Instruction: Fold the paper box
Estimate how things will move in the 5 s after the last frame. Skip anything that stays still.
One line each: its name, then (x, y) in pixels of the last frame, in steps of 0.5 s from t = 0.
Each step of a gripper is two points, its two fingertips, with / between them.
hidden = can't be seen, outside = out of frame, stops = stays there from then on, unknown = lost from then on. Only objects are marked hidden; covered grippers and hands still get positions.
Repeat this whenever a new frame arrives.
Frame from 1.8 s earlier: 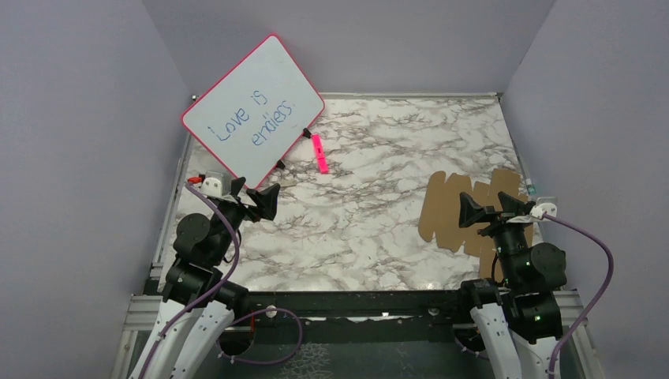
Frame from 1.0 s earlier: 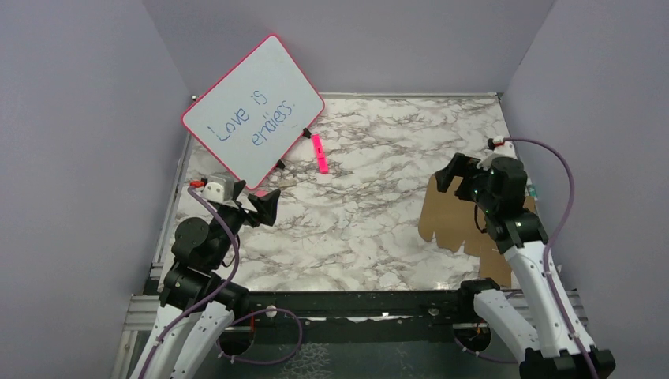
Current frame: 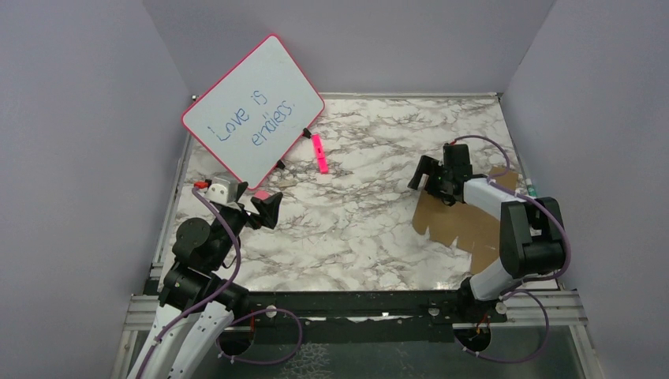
flat brown cardboard box blank: (474, 219) (439, 218) (405, 218) (391, 218) (391, 218) (389, 217) (384, 216) (379, 216) (379, 216) (381, 217) (382, 222)
robot's left gripper: (250, 182)/(281, 192) (251, 182)/(282, 191) (257, 183)/(288, 192) (293, 195)/(318, 197) (323, 186)/(346, 187) (332, 200)/(352, 203) (334, 235)/(354, 236) (324, 204)/(346, 205) (341, 170)/(363, 172) (342, 188)/(362, 189) (338, 207)/(358, 208)
robot's right gripper: (409, 185)/(434, 195) (364, 201)/(387, 202) (337, 237)/(360, 228) (385, 215)/(414, 217) (393, 213)/(421, 219) (387, 205)/(414, 210) (365, 193)/(389, 191) (370, 172)/(394, 170) (388, 184)/(411, 189) (385, 188)/(408, 192) (380, 191)/(402, 193)

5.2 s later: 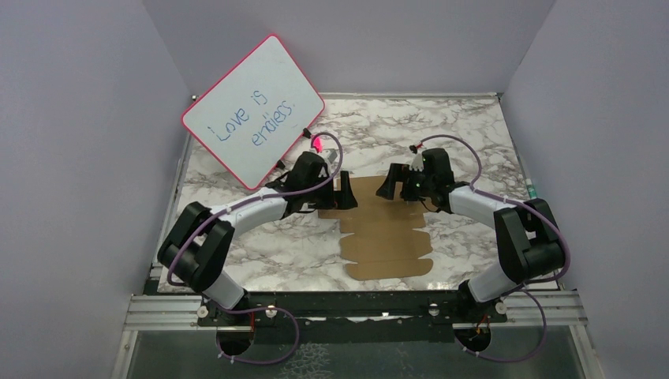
robot's left gripper: (332, 203)/(356, 203) (325, 181)/(348, 179) (332, 181)/(351, 177) (338, 185)/(354, 179) (344, 180)/(357, 175) (345, 181)/(358, 176) (337, 183)/(347, 178) (339, 184)/(347, 180) (346, 185)/(348, 184) (350, 182)/(351, 182) (341, 181)/(345, 181)
robot's right gripper: (378, 192)/(399, 194) (372, 183)/(391, 184) (369, 186)/(387, 189) stops

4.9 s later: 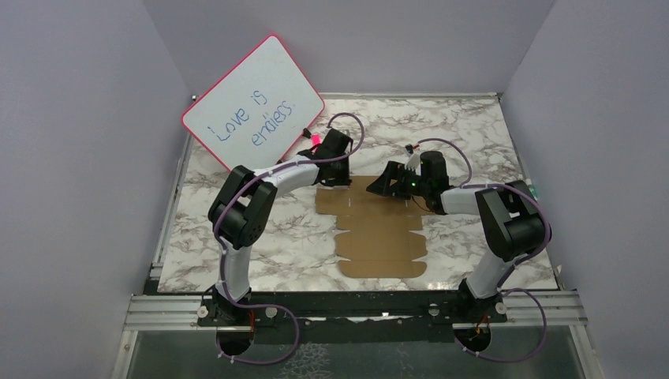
robot's left gripper: (346, 182)/(348, 182) (338, 172)/(350, 172) (353, 176)/(368, 177) (358, 185)/(373, 185) stops
robot's right gripper: (367, 189)/(383, 192) (376, 183)/(395, 186) (410, 171)/(428, 180) (410, 180)/(421, 187) (410, 186)/(412, 187) (403, 182)/(406, 183) (408, 183)/(415, 185) (404, 182)/(409, 184) (402, 181)/(405, 182) (395, 182)/(399, 182) (396, 167)/(411, 167)

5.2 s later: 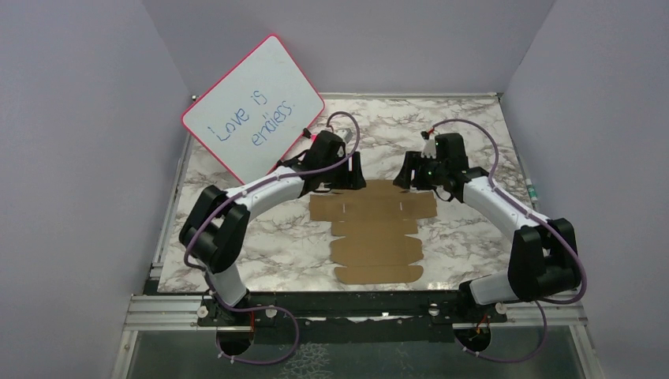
flat brown cardboard box blank: (375, 230) (375, 230) (373, 231) (363, 232) stops
robot's left gripper: (347, 184)/(365, 185) (324, 222)/(342, 220) (328, 228)/(343, 225) (331, 229)/(340, 227) (331, 229)/(339, 228) (325, 214)/(337, 214) (347, 216)/(359, 216) (350, 224)/(362, 224) (354, 225)/(365, 226) (357, 225)/(368, 226) (351, 220)/(367, 221)
robot's right gripper: (394, 183)/(410, 183) (383, 216)/(397, 217) (366, 226)/(379, 226) (349, 230)/(361, 230) (342, 228)/(355, 227) (355, 214)/(371, 212) (390, 216)/(404, 220) (386, 218)/(396, 223) (383, 220)/(390, 223) (379, 222)/(386, 225) (380, 204)/(387, 205)

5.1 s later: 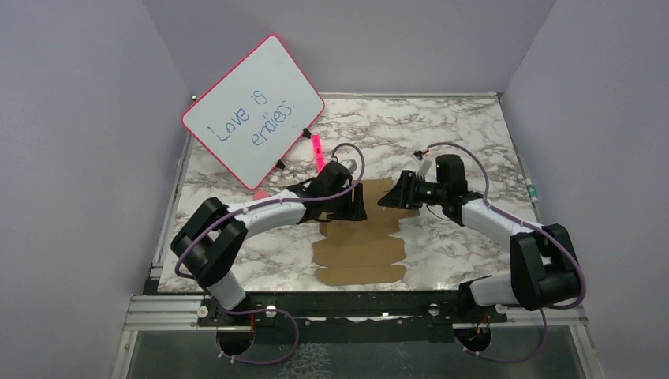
robot's left gripper: (349, 215)/(365, 216) (299, 196)/(317, 192) (286, 209)/(300, 204) (295, 208)/(298, 207) (300, 203)/(300, 203) (309, 201)/(309, 201) (318, 199)/(318, 199) (331, 196)/(331, 196) (335, 201)/(338, 202) (336, 202)/(340, 203) (330, 198)/(343, 201)
robot's right gripper: (378, 203)/(386, 204) (357, 203)/(365, 203) (349, 208)/(358, 208) (347, 207)/(355, 207) (345, 208)/(353, 208) (344, 208)/(352, 207) (344, 207)/(352, 207) (344, 207)/(352, 207) (344, 207)/(352, 207) (344, 206)/(353, 206) (356, 194)/(370, 193)

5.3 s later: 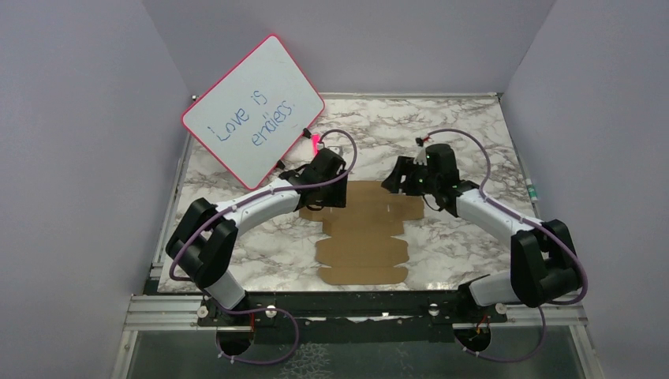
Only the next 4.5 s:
robot's left gripper: (329, 200)/(345, 201) (343, 202)/(358, 203) (344, 206)/(359, 207) (344, 208)/(359, 208) (346, 207)/(360, 207) (346, 207)/(360, 207) (346, 207)/(360, 207) (347, 206)/(361, 206) (346, 207)/(360, 206) (324, 197)/(341, 196)
robot's right gripper: (383, 184)/(399, 186) (417, 191)/(432, 198) (416, 204)/(426, 210) (418, 208)/(420, 209) (416, 204)/(417, 204) (411, 201)/(411, 201) (405, 203)/(405, 202) (386, 201)/(387, 200) (378, 202)/(383, 201) (380, 195)/(392, 191)

